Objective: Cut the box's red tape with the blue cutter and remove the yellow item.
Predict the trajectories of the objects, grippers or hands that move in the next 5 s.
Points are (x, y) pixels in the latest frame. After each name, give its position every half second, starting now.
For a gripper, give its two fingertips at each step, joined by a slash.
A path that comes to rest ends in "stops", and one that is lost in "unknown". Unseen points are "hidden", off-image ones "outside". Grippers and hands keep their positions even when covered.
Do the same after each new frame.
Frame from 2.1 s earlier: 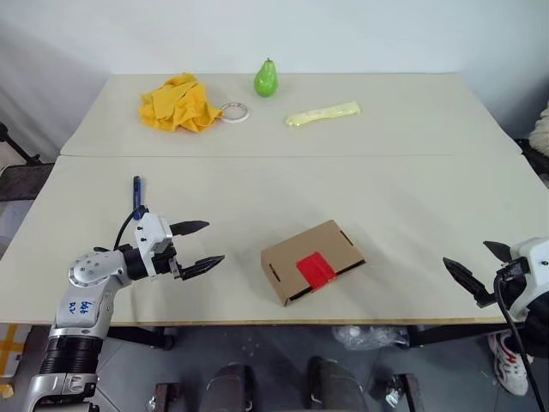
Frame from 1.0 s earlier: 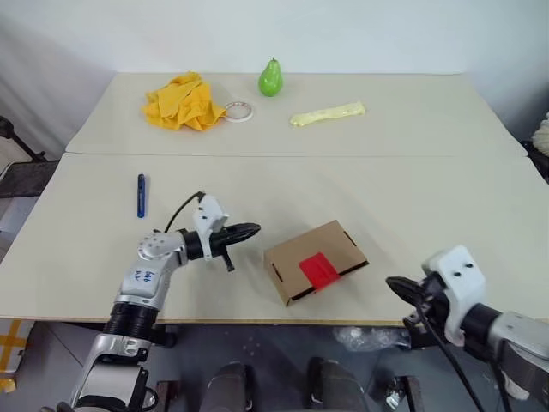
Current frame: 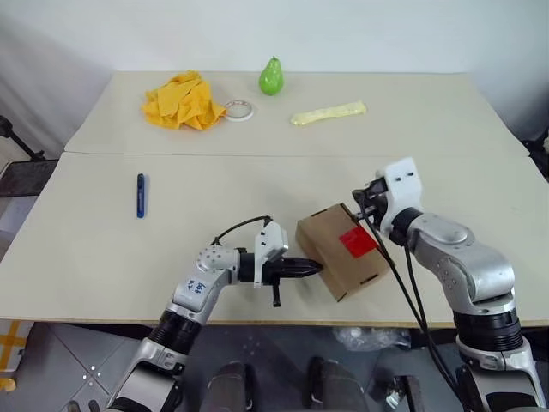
blue cutter: (142, 196) (141, 196) (140, 195) (142, 194) (142, 194) (140, 195) (140, 195) (141, 194) (140, 194) (135, 196) (129, 198)
left gripper: (323, 266)/(323, 269) (292, 224)/(292, 226) (311, 208)/(311, 211) (313, 214)/(313, 216) (322, 214)/(322, 216) (292, 205)/(292, 208) (226, 152)/(253, 173) (167, 165)/(198, 178) (119, 181)/(150, 188) (116, 194)/(145, 201) (116, 205)/(135, 210)
right gripper: (354, 191)/(353, 194) (409, 220)/(407, 222) (397, 274)/(394, 277) (390, 263)/(388, 266) (398, 266)/(396, 269) (450, 280)/(449, 282) (454, 183)/(417, 215) (409, 179)/(383, 210) (384, 178)/(361, 209) stops

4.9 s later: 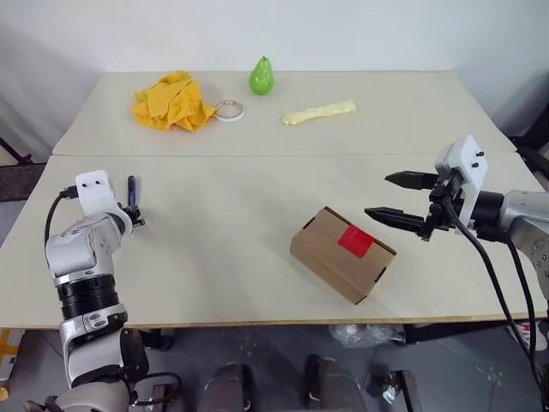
blue cutter: (131, 197) (121, 198) (122, 198) (131, 196) (137, 195) (137, 195) (136, 194) (138, 194) (149, 193) (145, 194) (140, 196)
left gripper: (116, 203)/(139, 210) (116, 210)/(123, 211) (116, 211)/(125, 212) (119, 209)/(136, 213) (119, 206)/(144, 209) (118, 204)/(140, 208) (122, 203)/(139, 207) (127, 203)/(141, 206) (132, 201)/(155, 206) (129, 200)/(158, 203) (125, 201)/(156, 203)

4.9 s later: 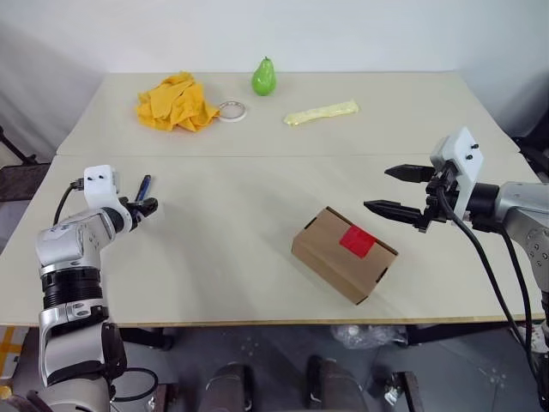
blue cutter: (141, 196) (137, 198) (135, 199) (134, 200) (142, 202) (161, 210) (174, 215) (174, 217) (173, 218) (183, 232) (196, 251)
left gripper: (125, 200)/(157, 203) (122, 203)/(150, 207) (122, 205)/(145, 209) (124, 208)/(139, 211) (133, 212)/(141, 215) (145, 216)/(167, 228) (152, 217)/(183, 235) (156, 221)/(178, 231) (160, 223)/(169, 229) (171, 236)/(176, 242) (182, 252)/(186, 258)
right gripper: (384, 172)/(363, 203) (383, 171)/(362, 203) (383, 171)/(362, 203) (383, 171)/(362, 203) (383, 171)/(362, 203) (381, 171)/(360, 203) (381, 171)/(360, 203) (381, 171)/(360, 202) (381, 171)/(360, 202) (349, 185)/(332, 220) (309, 202)/(297, 242)

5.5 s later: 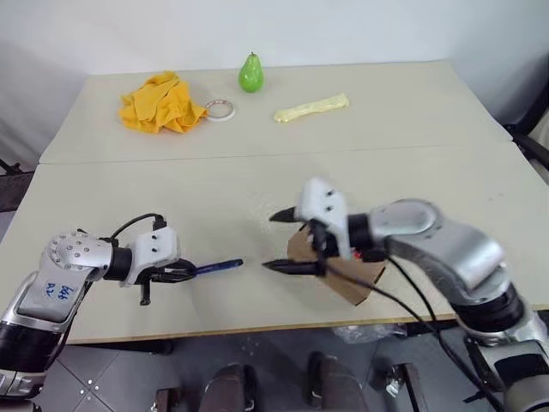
blue cutter: (208, 269) (212, 274) (216, 276) (216, 277) (218, 275) (238, 244) (261, 186) (269, 174) (272, 175) (282, 174) (321, 162)
left gripper: (194, 268)/(196, 275) (197, 271)/(199, 277) (201, 273)/(202, 280) (201, 273)/(202, 281) (203, 272)/(204, 279) (226, 241)/(227, 247) (244, 185)/(248, 192) (250, 174)/(254, 181) (252, 176)/(256, 183) (257, 179)/(262, 190) (274, 192)/(287, 217)
right gripper: (269, 219)/(262, 264) (256, 241)/(250, 274) (246, 257)/(243, 276) (234, 269)/(232, 276) (223, 270)/(222, 275) (265, 212)/(261, 220) (273, 181)/(270, 186) (272, 177)/(270, 182) (272, 176)/(270, 181) (280, 173)/(278, 179) (318, 161)/(316, 167)

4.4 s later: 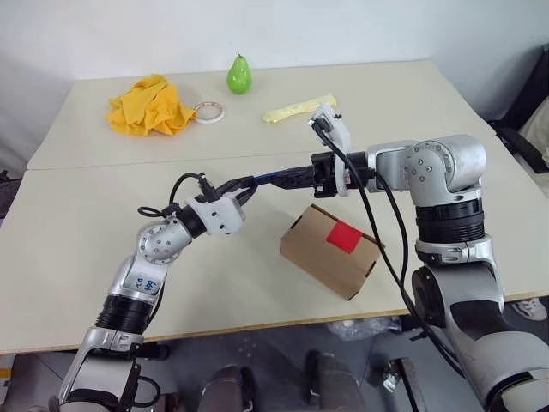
cardboard box with red tape: (332, 251) (333, 251) (335, 251) (338, 252) (341, 252) (347, 253) (352, 254) (356, 256) (359, 257) stops
blue cutter: (274, 176) (313, 164) (352, 153) (374, 185) (377, 211) (388, 219) (395, 220) (401, 224) (407, 230) stops
left gripper: (253, 177)/(257, 185) (271, 190)/(282, 212) (288, 203)/(307, 239) (309, 222)/(317, 240) (316, 240)/(317, 244) (322, 245)/(323, 248) (329, 243)/(330, 246) (334, 245)/(335, 248) (338, 245)/(339, 249) stops
right gripper: (272, 175)/(270, 181) (311, 164)/(308, 169) (349, 152)/(347, 157) (372, 186)/(369, 191) (376, 212)/(372, 217) (384, 220)/(382, 225) (389, 221)/(387, 227) (400, 226)/(397, 232) (411, 235)/(407, 241) (414, 240)/(410, 247) (417, 242)/(413, 249)

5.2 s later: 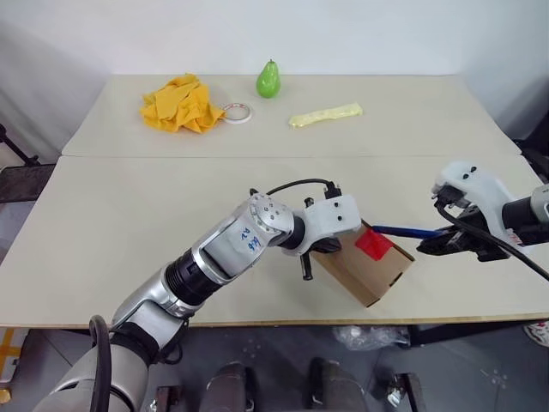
blue cutter: (411, 233) (417, 241) (407, 229) (413, 231) (418, 233) (413, 230) (425, 238) (423, 241) (424, 237) (445, 226) (466, 215)
right gripper: (419, 243)/(416, 250) (432, 257)/(429, 264) (418, 243)/(414, 249) (429, 246)/(425, 252) (438, 253)/(435, 259) (432, 247)/(429, 253) (449, 259)/(446, 265) (448, 261)/(444, 267) (448, 258)/(445, 264) (470, 249)/(467, 256) (492, 240)/(489, 247)

